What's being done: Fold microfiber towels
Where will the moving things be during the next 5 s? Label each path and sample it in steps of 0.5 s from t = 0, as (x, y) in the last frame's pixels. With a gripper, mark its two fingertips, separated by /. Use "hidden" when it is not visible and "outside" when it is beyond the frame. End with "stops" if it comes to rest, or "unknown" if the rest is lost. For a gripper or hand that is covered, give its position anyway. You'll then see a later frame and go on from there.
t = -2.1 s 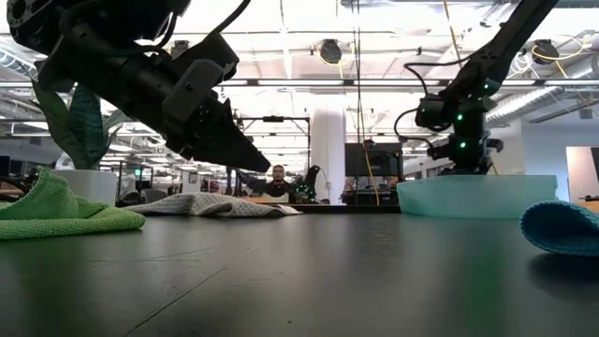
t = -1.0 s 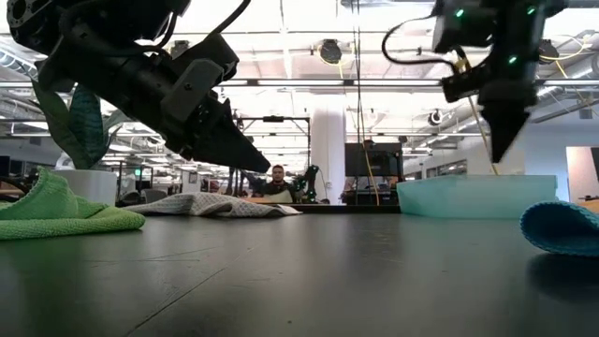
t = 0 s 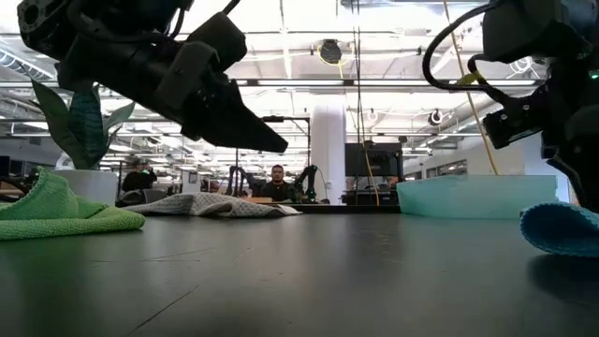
orange microfiber towel: (592, 206) (476, 155) (412, 151) (403, 153) (406, 156) (405, 160) (398, 163) (393, 166) (389, 168) (384, 169) (372, 166)
left gripper: (287, 144)/(283, 152) (279, 91)/(276, 99) (260, 37)/(229, 80) (296, 44)/(226, 91) (348, 82)/(278, 112) (348, 116)/(321, 118) (311, 104)/(287, 107) (315, 106)/(296, 109) (328, 126)/(316, 125) (290, 155)/(282, 156) (256, 175)/(248, 176)
right gripper: (593, 215)/(597, 213) (463, 57)/(472, 58) (403, 7)/(411, 10) (398, 1)/(405, 6) (406, 4)/(413, 10) (405, 11)/(412, 17) (396, 23)/(403, 29) (385, 35)/(393, 40) (379, 42)/(386, 48) (381, 45)/(389, 50) (390, 37)/(398, 42)

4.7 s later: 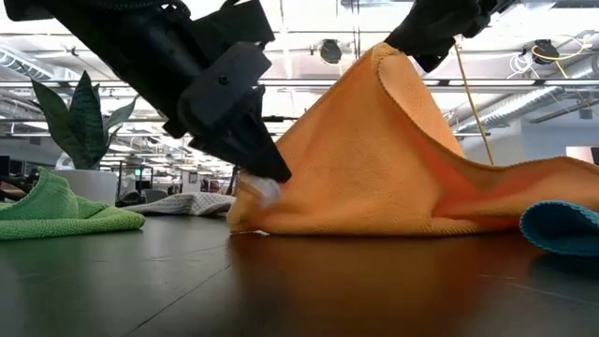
orange microfiber towel: (386, 169) (363, 163) (362, 176) (361, 189) (360, 198) (358, 201) (352, 191) (343, 165) (333, 138) (323, 129) (311, 146)
left gripper: (289, 178)/(281, 180) (233, 173)/(226, 174) (229, 163)/(222, 163) (225, 152)/(219, 152) (224, 145)/(218, 144) (225, 143)/(219, 143) (226, 142)/(220, 143) outside outside outside outside
right gripper: (383, 44)/(390, 49) (395, 33)/(402, 38) (360, 93)/(367, 98) (325, 154)/(331, 157) (286, 203)/(292, 206) (243, 231)/(250, 235) (219, 245)/(226, 249) outside outside outside outside

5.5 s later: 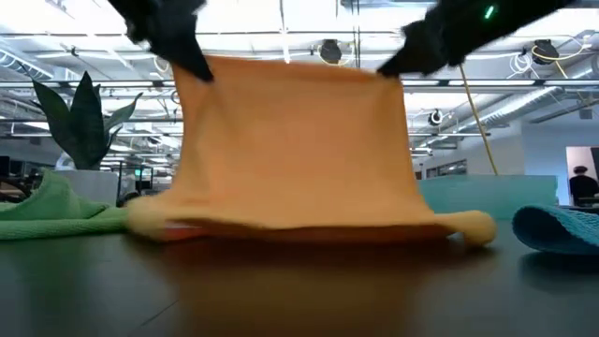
orange microfiber towel: (299, 164) (314, 140) (337, 117) (320, 152) (307, 185) (307, 205) (306, 207) (302, 209) (295, 211) (290, 212) (286, 210)
left gripper: (212, 80)/(207, 79) (192, 69)/(186, 68) outside outside (221, 144)/(215, 144) (219, 195)/(214, 194) (224, 192)/(220, 192) (225, 193)/(220, 193) (227, 192)/(223, 192) (231, 189)/(226, 189) (231, 189)/(226, 189)
right gripper: (377, 71)/(383, 74) (384, 3)/(391, 5) outside outside (389, 113)/(393, 116) (390, 152)/(394, 154) (396, 177)/(400, 180) (412, 177)/(419, 177) (420, 191)/(443, 206) (411, 194)/(447, 218) (390, 165)/(415, 186)

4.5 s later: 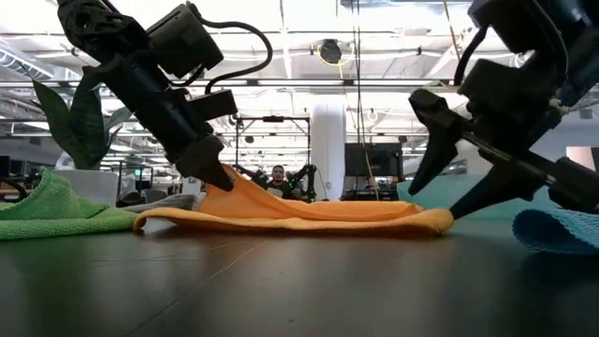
orange microfiber towel: (290, 212) (286, 210) (286, 210) (291, 211) (304, 213) (313, 213) (315, 213) (323, 212) stops
right gripper: (411, 194)/(447, 218) (390, 165)/(415, 186) (402, 168)/(420, 183) (434, 185)/(444, 196) (470, 216)/(478, 226) (482, 192)/(508, 188) (469, 205)/(489, 201) (494, 223)/(500, 224) (501, 217)/(508, 219) (488, 227)/(497, 228) (463, 217)/(471, 219)

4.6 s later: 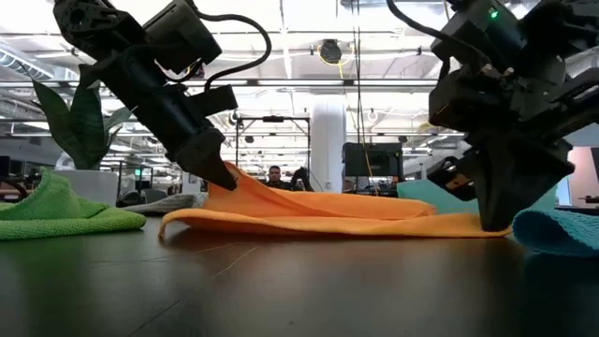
orange microfiber towel: (322, 213) (324, 211) (326, 210) (327, 208) (325, 206) (327, 201) (341, 187) (342, 182) (333, 189) (320, 194) (318, 196)
left gripper: (235, 187)/(230, 187) (235, 185)/(230, 185) (234, 183)/(230, 183) (235, 180)/(231, 180) (242, 174)/(237, 174) (248, 167)/(244, 166) (255, 156)/(251, 154) (253, 123)/(250, 121) (254, 106)/(251, 104) (261, 119)/(257, 116) (262, 121)/(258, 118)
right gripper: (485, 229)/(494, 230) (457, 214)/(465, 216) (430, 198)/(436, 201) (409, 185)/(414, 189) (413, 182)/(421, 186) (416, 170)/(425, 175) (411, 122)/(417, 127) (429, 109)/(437, 114) (436, 133)/(445, 139) (429, 154)/(432, 162) (436, 170)/(451, 185)

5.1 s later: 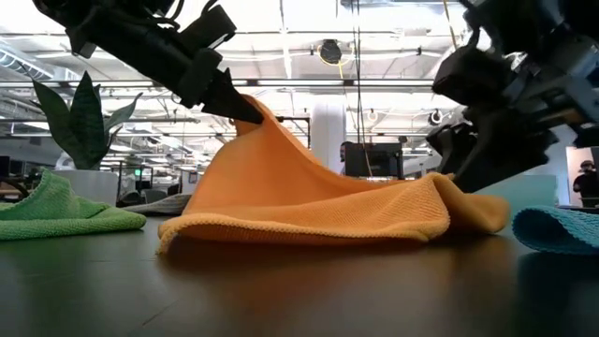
orange microfiber towel: (318, 197) (316, 188) (314, 180) (297, 167) (277, 153) (283, 157) (296, 165) (303, 174) (301, 182) (299, 191) (292, 196)
left gripper: (262, 121)/(258, 118) (265, 121)/(262, 118) (269, 121)/(266, 118) (258, 96)/(254, 94) (243, 65)/(238, 63) (235, 75)/(231, 73) (229, 95)/(225, 94) (221, 114)/(217, 112) (209, 131)/(206, 128) (197, 147)/(195, 143) (196, 157)/(194, 153)
right gripper: (438, 173)/(456, 190) (416, 140)/(428, 151) (395, 107)/(400, 113) (396, 84)/(400, 88) (404, 65)/(408, 68) (401, 72)/(405, 75) (395, 86)/(399, 90) (398, 104)/(401, 108) (412, 129)/(416, 134) (426, 154)/(430, 159) (443, 146)/(448, 153)

